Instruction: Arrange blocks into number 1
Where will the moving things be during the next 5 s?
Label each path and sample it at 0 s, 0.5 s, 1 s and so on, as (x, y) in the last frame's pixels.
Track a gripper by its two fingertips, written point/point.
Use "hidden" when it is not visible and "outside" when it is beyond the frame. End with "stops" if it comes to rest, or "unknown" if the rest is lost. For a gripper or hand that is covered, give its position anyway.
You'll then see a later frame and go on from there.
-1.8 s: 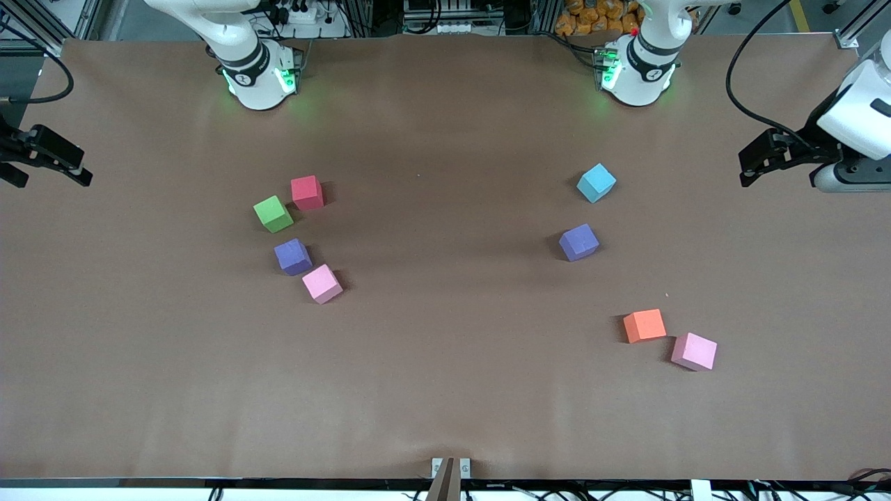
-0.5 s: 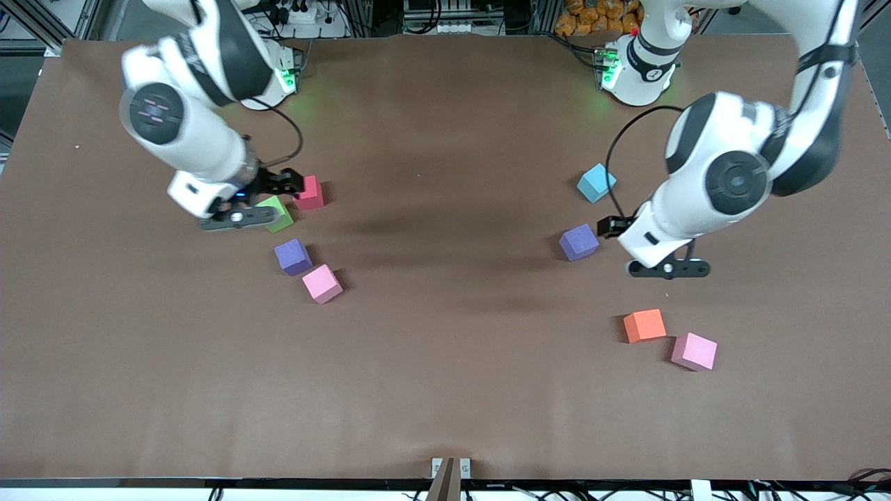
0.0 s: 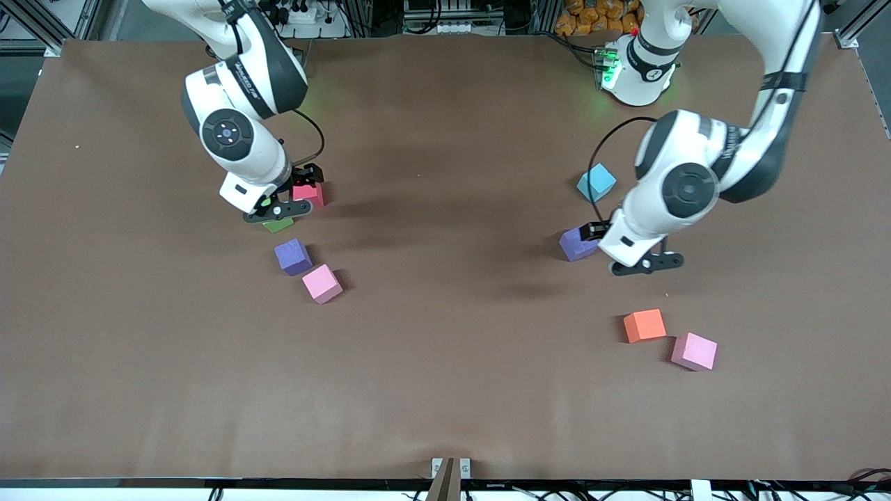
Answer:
purple block: (579, 242) (579, 242) (579, 242) (579, 242) (575, 247) (525, 222) (465, 177) (436, 155) stops
red block: (306, 192) (306, 192) (306, 192) (306, 192) (309, 194) (333, 190) (344, 192) (343, 196) (344, 198) stops
robot's left gripper: (588, 237)/(629, 231) (557, 233)/(591, 220) (559, 248)/(589, 230) (560, 251)/(590, 233) (563, 251)/(583, 240) (511, 229)/(534, 221) (446, 171)/(469, 167) (420, 152)/(442, 148) (418, 148)/(439, 145) stops
robot's right gripper: (272, 191)/(311, 184) (280, 196)/(316, 188) (287, 197)/(322, 189) (288, 199)/(322, 191) (296, 198)/(318, 193) (319, 190)/(342, 188) (333, 186)/(357, 185) (328, 193)/(352, 192) (330, 195)/(354, 194) stops

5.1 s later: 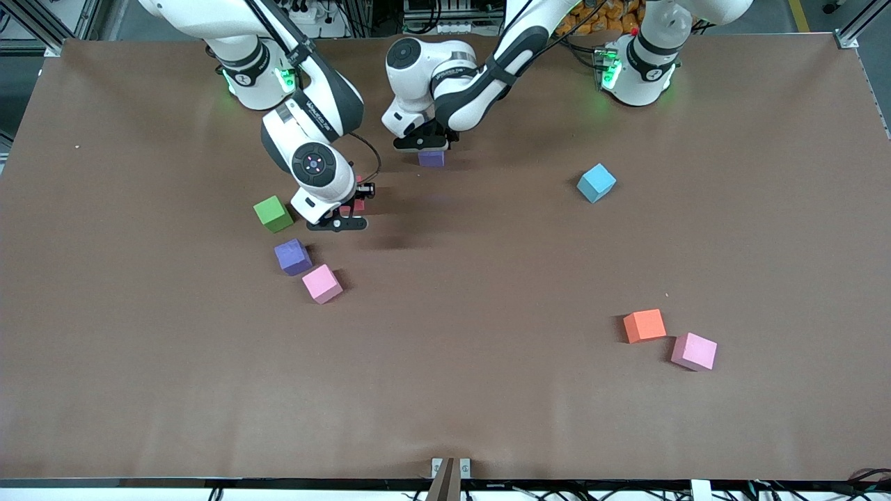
red block: (349, 200) (353, 200) (374, 200) (411, 194) (429, 185) (429, 181) (429, 178) (429, 176) (429, 174) (429, 173) hidden
robot's left gripper: (415, 147)/(447, 146) (420, 160)/(454, 154) (503, 248)/(539, 232) (576, 288)/(612, 271) (623, 320)/(659, 303) (658, 327)/(693, 311) (649, 325)/(684, 310) (630, 325)/(666, 312) (620, 327)/(655, 315) (627, 329)/(663, 319) (632, 329)/(656, 324)
robot's right gripper: (336, 197)/(360, 196) (338, 197)/(363, 197) (359, 195)/(383, 197) (403, 189)/(426, 194) (416, 181)/(438, 185) (414, 181)/(437, 183) (414, 180)/(436, 182) (414, 180)/(436, 182) (416, 178)/(438, 180) (415, 173)/(445, 175) (406, 176)/(442, 180)

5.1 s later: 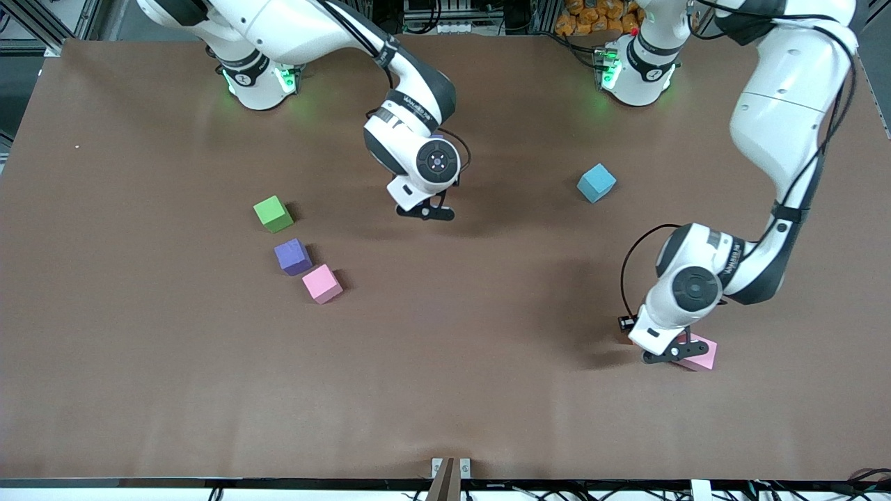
pink block: (322, 284) (322, 284) (322, 284) (322, 284) (322, 284) (319, 279) (312, 266) (305, 254) (314, 247) (318, 240) (313, 238)
robot's left gripper: (631, 329)/(655, 324) (606, 330)/(630, 325) (562, 302)/(586, 296) (448, 227)/(472, 224) (417, 195)/(440, 193) (414, 193)/(436, 191) (415, 191)/(437, 190) (414, 192)/(436, 192) (416, 192)/(438, 192) (417, 192)/(438, 192) (410, 189)/(444, 189)
robot's right gripper: (405, 178)/(441, 182) (357, 223)/(396, 221) (310, 268)/(349, 257) (300, 292)/(337, 280) (304, 294)/(336, 282) (306, 292)/(330, 284) (281, 268)/(309, 261) (286, 251)/(314, 246) (303, 243)/(330, 242) (304, 238)/(330, 239) (296, 236)/(323, 237)

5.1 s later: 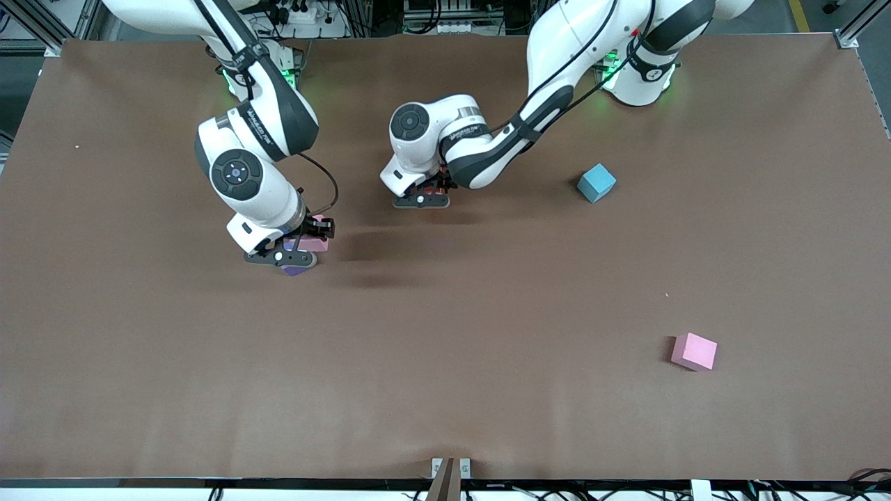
pink block: (312, 238) (312, 238) (341, 234) (370, 231) (397, 228) (411, 224) (420, 221) (424, 218) stops
pink block: (693, 351) (693, 351) (693, 351) (693, 351) (693, 351) (693, 351) (693, 351) (693, 352) (693, 353) (641, 333) (578, 304)
robot's left gripper: (409, 189)/(443, 189) (443, 221)/(481, 213) (548, 286)/(588, 278) (625, 303)/(667, 309) (687, 322)/(729, 341) (687, 338)/(727, 356) (681, 340)/(719, 357) (680, 344)/(706, 356) (682, 349)/(709, 358) (627, 328)/(654, 330) (560, 302)/(586, 299)
robot's right gripper: (296, 236)/(323, 237) (294, 236)/(321, 238) (296, 236)/(323, 238) (333, 232)/(359, 235) (389, 220)/(413, 226) (404, 219)/(427, 223) (407, 221)/(430, 225) (412, 218)/(435, 221) (416, 215)/(438, 218) stops

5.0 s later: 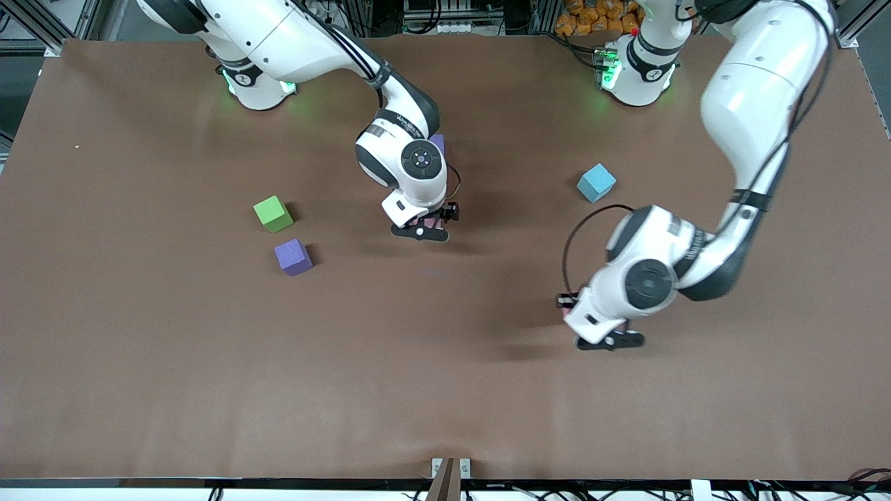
pink block: (582, 306) (528, 278) (477, 251) (461, 246) (445, 241) (434, 238) (431, 237) (428, 239) stops
robot's left gripper: (566, 304)/(591, 302) (502, 272)/(527, 268) (449, 249)/(473, 245) (427, 238)/(451, 236) (421, 238)/(444, 236) (418, 236)/(441, 234) (416, 236)/(438, 234) (413, 237)/(436, 235) (412, 236)/(435, 234) (412, 236)/(435, 234) (398, 230)/(433, 228)
robot's right gripper: (409, 216)/(443, 221) (391, 225)/(428, 234) (332, 247)/(375, 254) (220, 252)/(269, 254) (157, 246)/(209, 248) (113, 246)/(166, 241) (66, 231)/(124, 226) (24, 217)/(85, 217) (20, 214)/(81, 214) (10, 210)/(72, 213) (9, 209)/(70, 212)

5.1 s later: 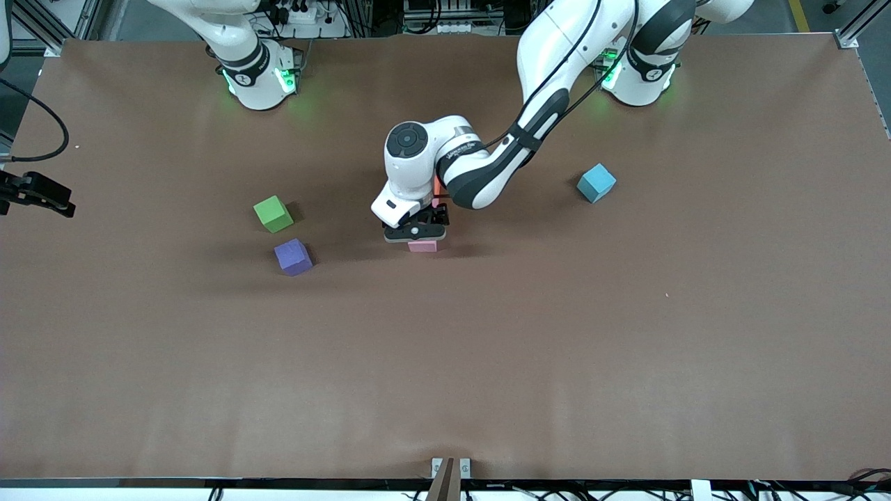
robot's left gripper: (397, 231)/(433, 229) (415, 247)/(455, 240) (512, 296)/(552, 278) (577, 277)/(619, 261) (615, 238)/(660, 228) (676, 236)/(730, 230) (698, 197)/(757, 196) (711, 182)/(770, 183) (717, 177)/(778, 178) (726, 162)/(788, 163) (725, 160)/(787, 162)
robot's right gripper: (9, 209)/(70, 212) (18, 208)/(76, 208) (29, 202)/(88, 200) (39, 200)/(97, 197) stops

